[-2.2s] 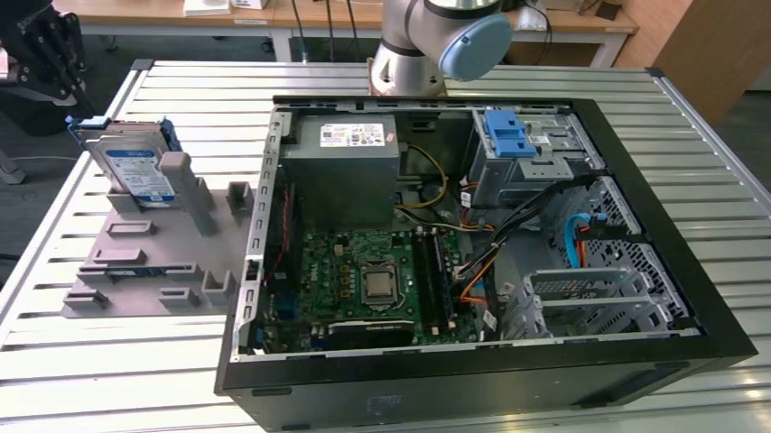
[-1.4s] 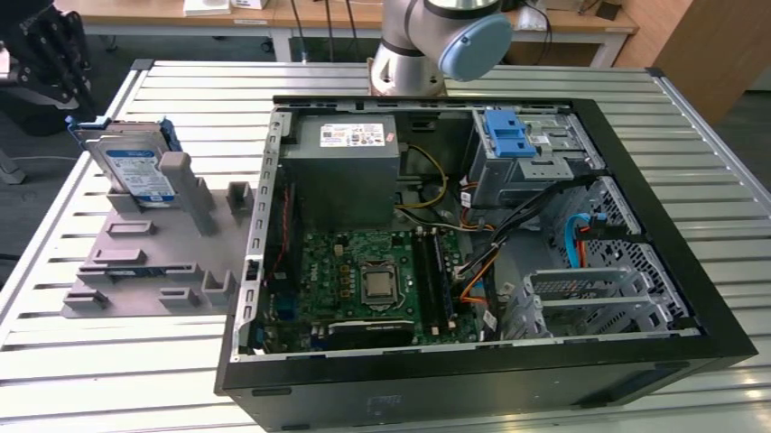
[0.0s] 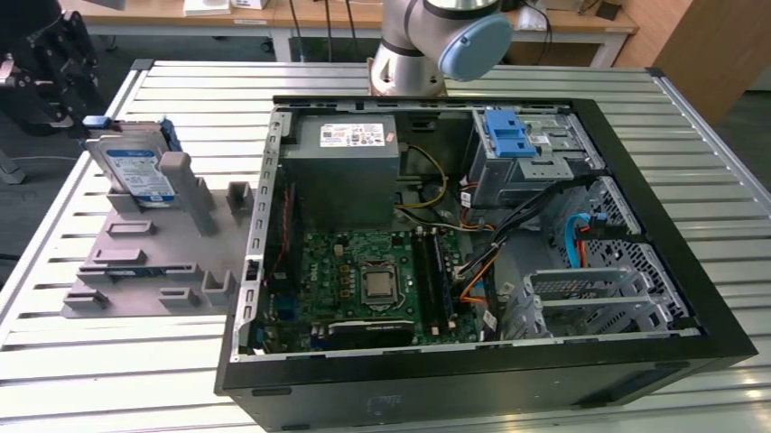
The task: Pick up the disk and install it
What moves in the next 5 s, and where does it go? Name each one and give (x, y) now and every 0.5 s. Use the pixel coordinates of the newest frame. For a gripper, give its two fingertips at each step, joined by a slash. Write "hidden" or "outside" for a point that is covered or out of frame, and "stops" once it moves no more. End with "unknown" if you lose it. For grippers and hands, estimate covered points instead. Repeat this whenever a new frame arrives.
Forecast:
gripper: (100, 112)/(84, 139) (100, 112)/(84, 139) (100, 112)/(84, 139) (101, 111)/(85, 139) (103, 114)/(87, 141) (104, 116)/(89, 143) (104, 116)/(89, 144) (104, 117)/(89, 144) (105, 117)/(90, 144) (105, 121)/(90, 148) (108, 126)/(93, 153)

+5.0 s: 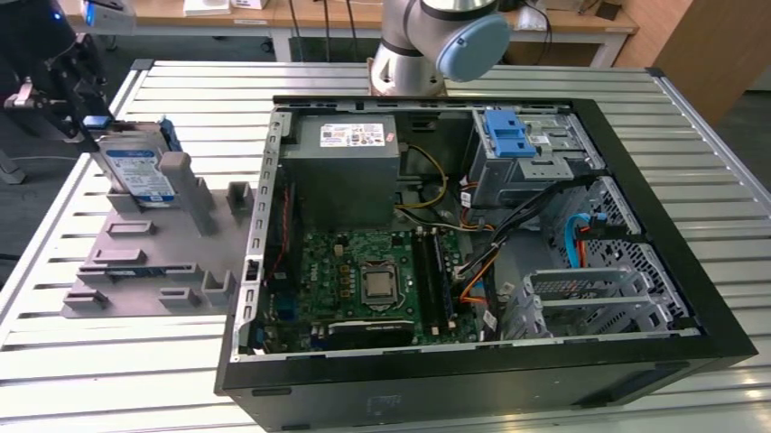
gripper: (108, 126)/(93, 153) (109, 128)/(95, 154) (111, 130)/(97, 156) (113, 134)/(99, 160) stops

